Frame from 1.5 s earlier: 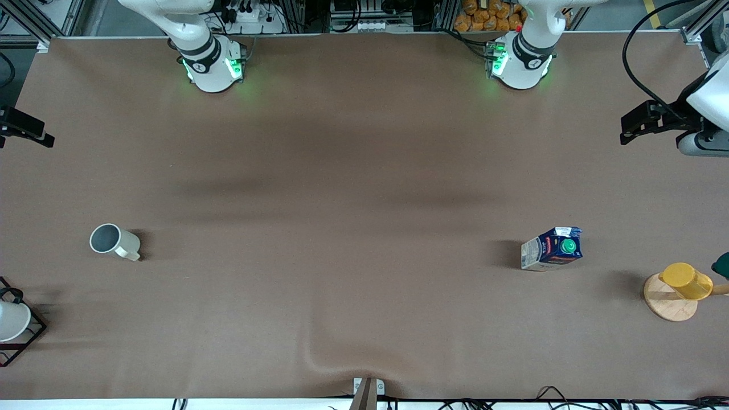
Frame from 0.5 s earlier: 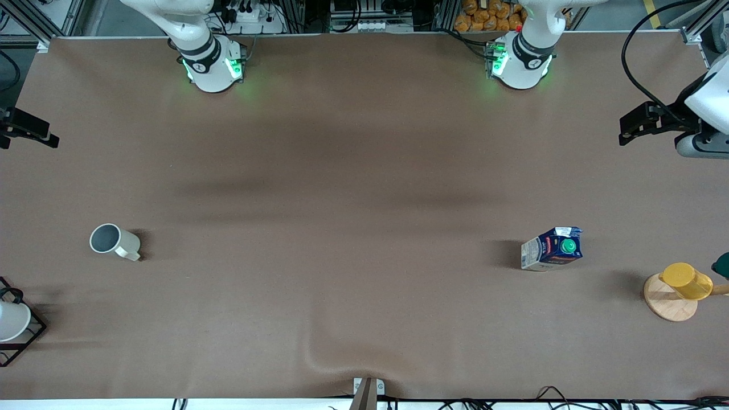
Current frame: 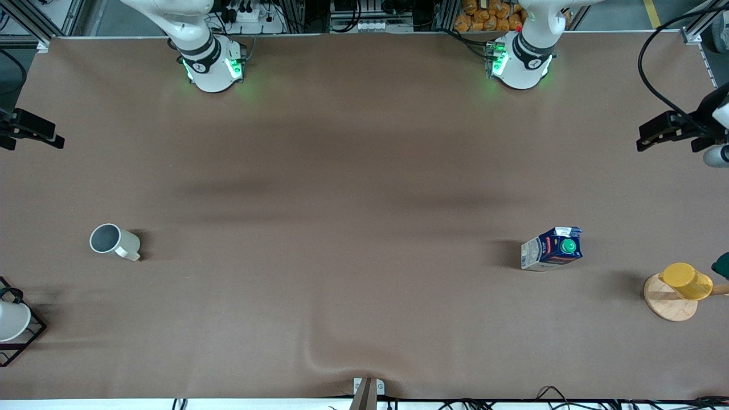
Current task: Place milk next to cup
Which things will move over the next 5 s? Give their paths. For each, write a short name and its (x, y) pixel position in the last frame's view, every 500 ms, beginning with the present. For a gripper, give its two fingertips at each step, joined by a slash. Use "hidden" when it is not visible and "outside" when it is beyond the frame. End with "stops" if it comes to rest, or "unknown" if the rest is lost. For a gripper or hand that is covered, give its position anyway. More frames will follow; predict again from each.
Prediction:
pale grey mug: (114, 241) (114, 241) (114, 241) (114, 241) (114, 241) (114, 241) (116, 244) (132, 252) (189, 255) (260, 249) (318, 239)
blue and white milk carton: (551, 248) (551, 248) (551, 248) (551, 248) (551, 248) (551, 248) (551, 248) (551, 248) (553, 248) (558, 242) (565, 231)
robot's left gripper: (639, 148)/(689, 148) (637, 174)/(685, 173) (626, 205)/(669, 204) (606, 226)/(646, 225) (583, 237)/(621, 236) (541, 238)/(576, 241) (542, 239)/(578, 242) (543, 242)/(577, 245) (549, 247)/(570, 248) (560, 239)/(575, 239) (570, 224)/(586, 225)
robot's right gripper: (17, 146)/(62, 144) (38, 175)/(80, 167) (50, 200)/(82, 179) (54, 233)/(75, 204) (57, 261)/(77, 230) (76, 274)/(94, 244) (96, 269)/(103, 257) (114, 263)/(115, 261) (173, 270)/(174, 268) (257, 255)/(259, 254) (305, 240)/(306, 240)

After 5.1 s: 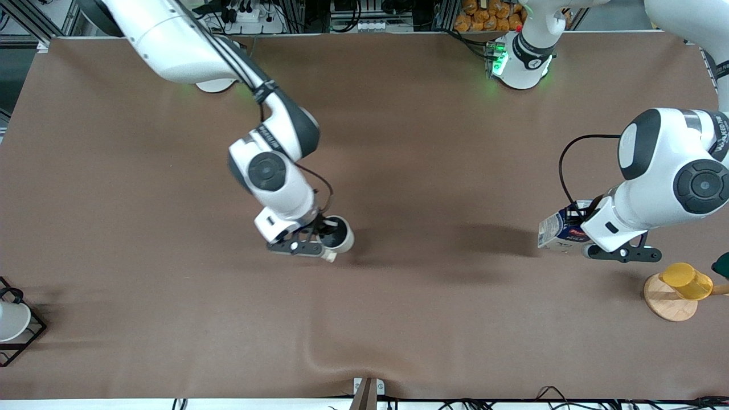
pale grey mug: (335, 236) (352, 236) (368, 237) stops
blue and white milk carton: (567, 228) (568, 228) (568, 228) (568, 228) (555, 223) (511, 206) (450, 183) (394, 176) (381, 189) (378, 192) (375, 194)
robot's left gripper: (572, 222)/(588, 222) (571, 221)/(587, 221) (573, 222)/(588, 222) (574, 222)/(589, 222) (561, 220)/(577, 220) (522, 196)/(539, 195) (448, 169)/(465, 169) (388, 163)/(403, 164) (373, 181)/(388, 180) (369, 187)/(385, 186) (366, 186)/(381, 185)
robot's right gripper: (320, 235)/(321, 235) (354, 230)/(356, 231) (344, 228)/(362, 237) (327, 225)/(356, 241) (255, 237)/(289, 248) (213, 234)/(251, 240) (167, 221)/(207, 221) (88, 198)/(129, 195) (52, 164)/(98, 160) (25, 141)/(73, 138) (21, 144)/(70, 138)

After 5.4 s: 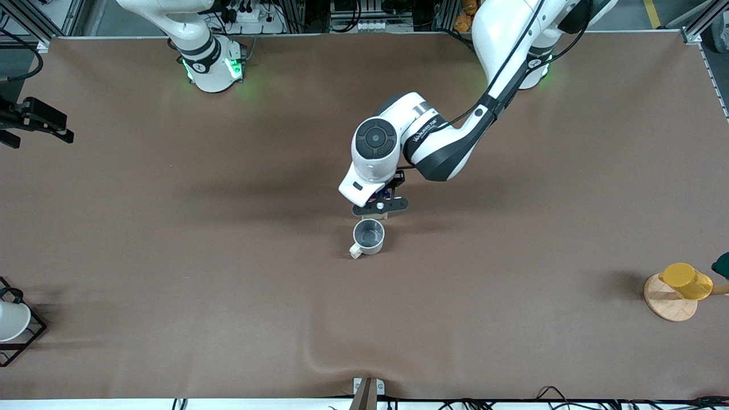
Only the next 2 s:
robot's left gripper: (365, 189)/(384, 187) (357, 191)/(388, 187) (378, 195)/(414, 188) (453, 180)/(493, 167) (552, 172)/(597, 163)
robot's right gripper: (21, 143)/(71, 139) (23, 144)/(71, 143) (29, 143)/(76, 142) (33, 138)/(80, 137) (33, 130)/(81, 128)

